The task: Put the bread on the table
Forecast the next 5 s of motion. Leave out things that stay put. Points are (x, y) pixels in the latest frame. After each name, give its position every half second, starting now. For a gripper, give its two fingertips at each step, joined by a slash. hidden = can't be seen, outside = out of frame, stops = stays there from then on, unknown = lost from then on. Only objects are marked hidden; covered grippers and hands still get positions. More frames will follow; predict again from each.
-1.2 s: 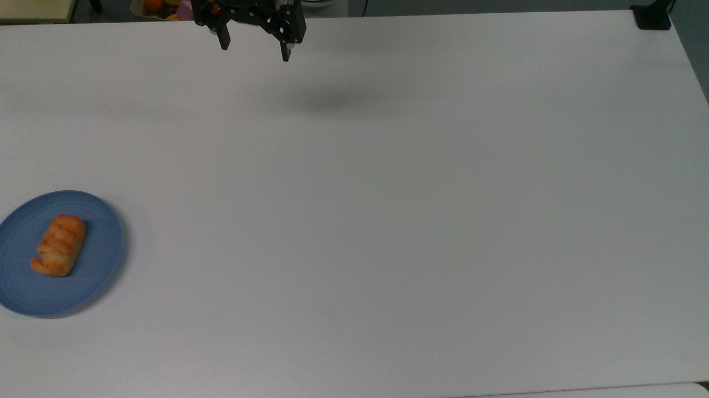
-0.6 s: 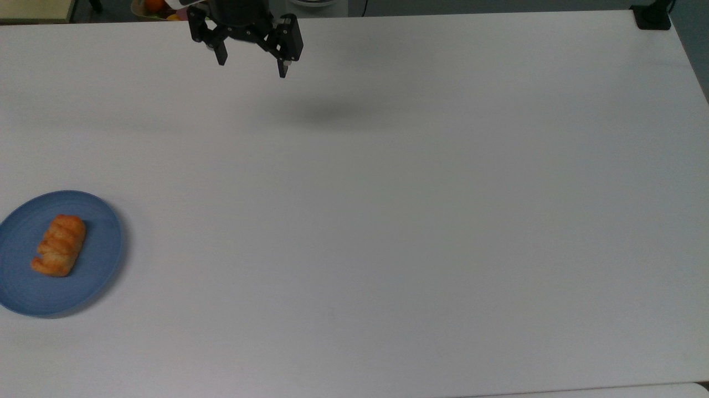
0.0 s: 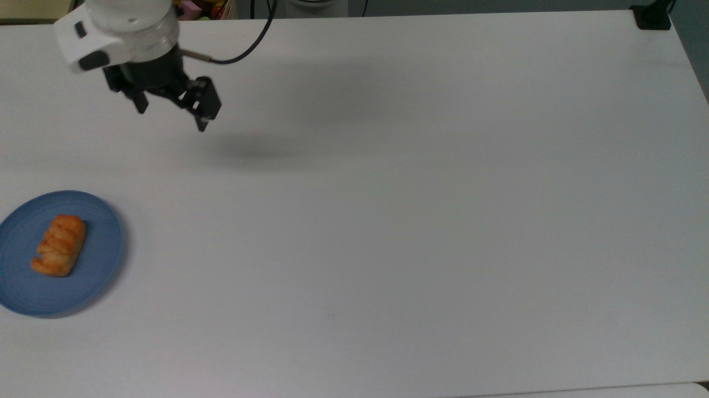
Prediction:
bread pastry: (59, 245) (59, 245) (59, 245) (59, 245) (59, 245) (55, 245) (41, 236) (51, 207) (146, 166) (262, 123) (318, 112)
gripper: (148, 108)/(203, 124) (68, 165)/(119, 186) (19, 196)/(66, 221) (22, 223)/(66, 247) (30, 230)/(74, 252) (44, 242)/(65, 251) (37, 240)/(43, 242) (32, 207)/(39, 210) (141, 160)/(148, 161) (269, 121)/(275, 121) (319, 111)/(324, 111)

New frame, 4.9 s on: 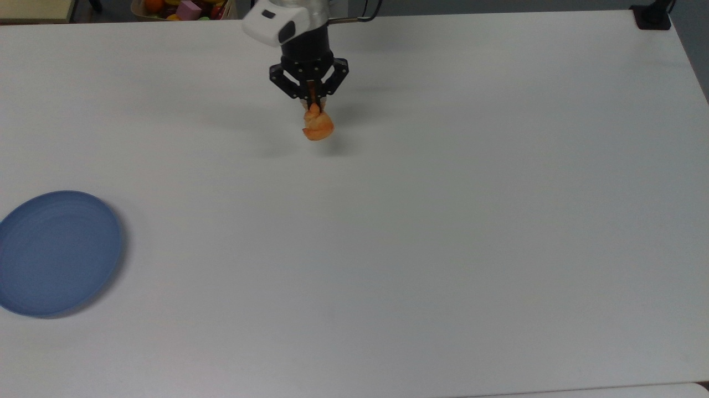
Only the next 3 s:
gripper: (313, 113)/(318, 112) (320, 111)/(325, 111) (321, 115)/(330, 116) (303, 112)/(343, 115) (296, 105)/(340, 112) (296, 76)/(346, 83) (270, 47)/(327, 51)

